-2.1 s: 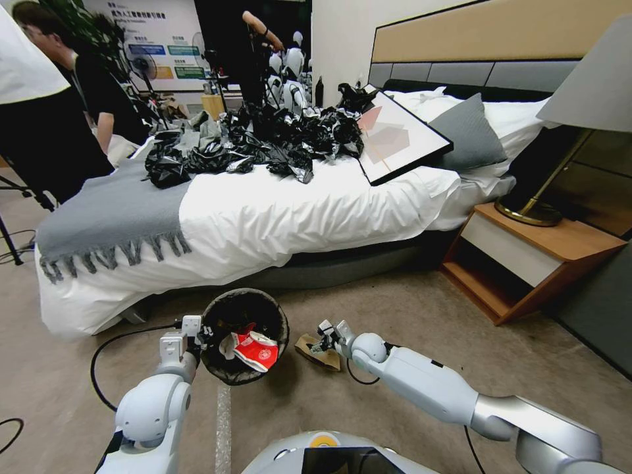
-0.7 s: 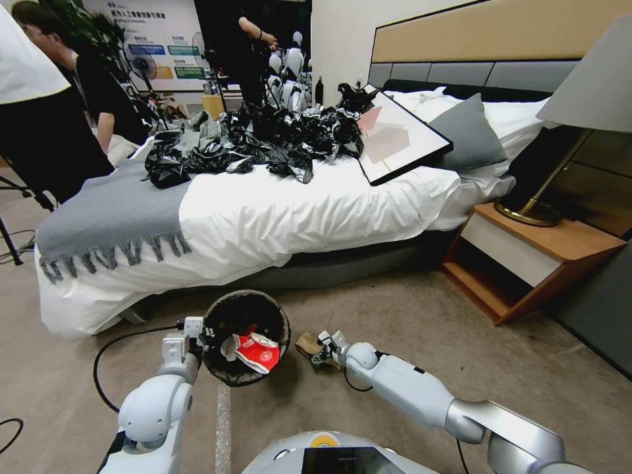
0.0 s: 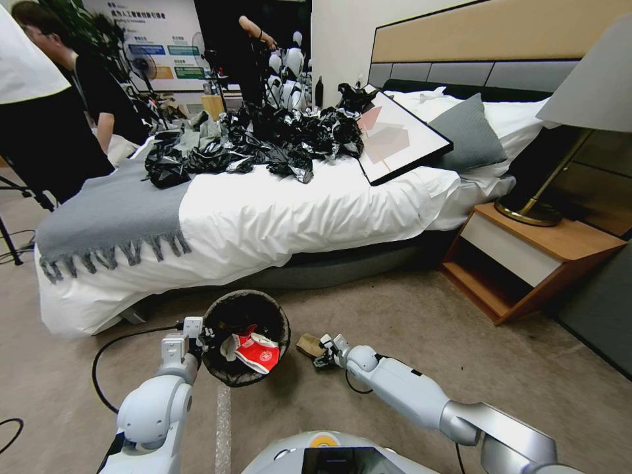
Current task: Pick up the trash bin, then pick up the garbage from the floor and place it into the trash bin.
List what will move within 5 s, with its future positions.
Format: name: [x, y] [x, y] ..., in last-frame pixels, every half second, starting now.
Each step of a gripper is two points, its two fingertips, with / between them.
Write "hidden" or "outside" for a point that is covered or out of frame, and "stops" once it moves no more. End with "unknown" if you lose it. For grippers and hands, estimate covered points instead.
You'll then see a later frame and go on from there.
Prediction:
brown paper bag: [319, 353] [318, 351] [321, 349] [324, 335] [305, 294] [255, 255] [232, 269] [239, 297] [238, 308] [226, 312] [243, 333]
robot's right gripper: [327, 343]/[311, 359] [322, 346]/[314, 354] [323, 345]/[322, 345] [327, 333]/[327, 333] [312, 284]/[312, 284] [259, 239]/[259, 240] [230, 269]/[230, 269] [253, 296]/[253, 296] [245, 304]/[244, 305] [237, 307]/[229, 312] [254, 302]/[232, 317]

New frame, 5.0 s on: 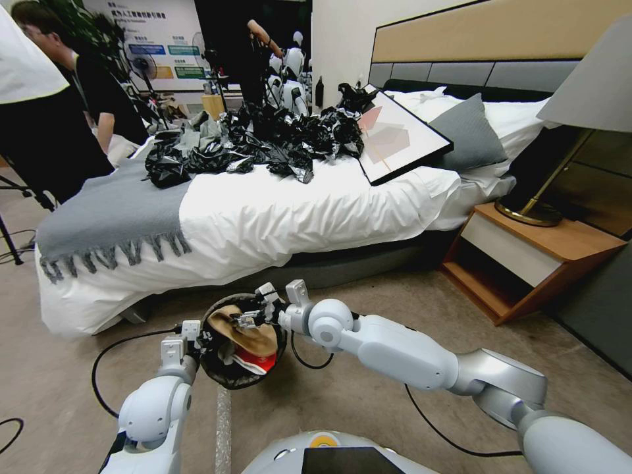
brown paper bag: [243, 333] [249, 330] [255, 327] [259, 325] stops
robot's right gripper: [254, 302]/[232, 317] [262, 299]/[235, 316] [298, 232]/[268, 243] [405, 215]/[373, 221] [460, 272]/[424, 274] [457, 274]/[421, 275] [453, 277]/[418, 277] [453, 278]/[418, 278] stops

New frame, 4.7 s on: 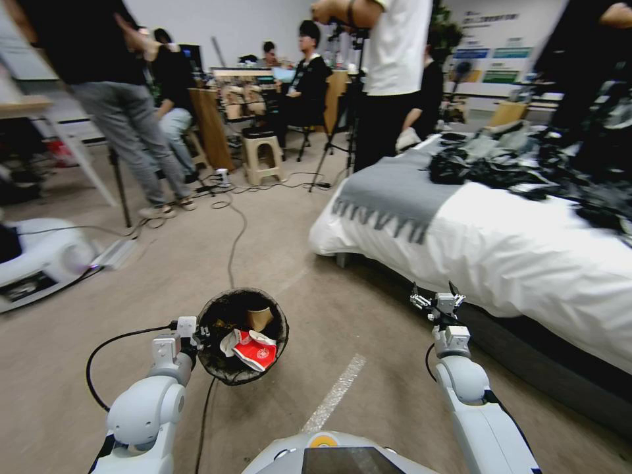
trash bin with black liner: [242, 336] [243, 337] [242, 331] [236, 326] [229, 330] [220, 334] [211, 338] [202, 341] stops
brown paper bag: [259, 321] [260, 321] [258, 315] [252, 310] [243, 315] [229, 321] [214, 327] [199, 333] stops
robot's left gripper: [206, 320]/[206, 320] [207, 320]/[207, 320] [206, 317]/[206, 317] [199, 318]/[199, 318] [191, 327]/[191, 327] [185, 340]/[185, 340] [178, 344]/[191, 339] [155, 319]/[194, 309] [160, 300]/[204, 294] [157, 305]/[200, 297] [157, 306]/[201, 298]
robot's right gripper: [449, 282]/[415, 283] [451, 282]/[416, 283] [448, 284]/[414, 284] [443, 285]/[410, 286] [436, 287]/[403, 288] [434, 289]/[402, 290] [431, 290]/[399, 292] [430, 290]/[398, 291] [438, 292]/[403, 290] stops

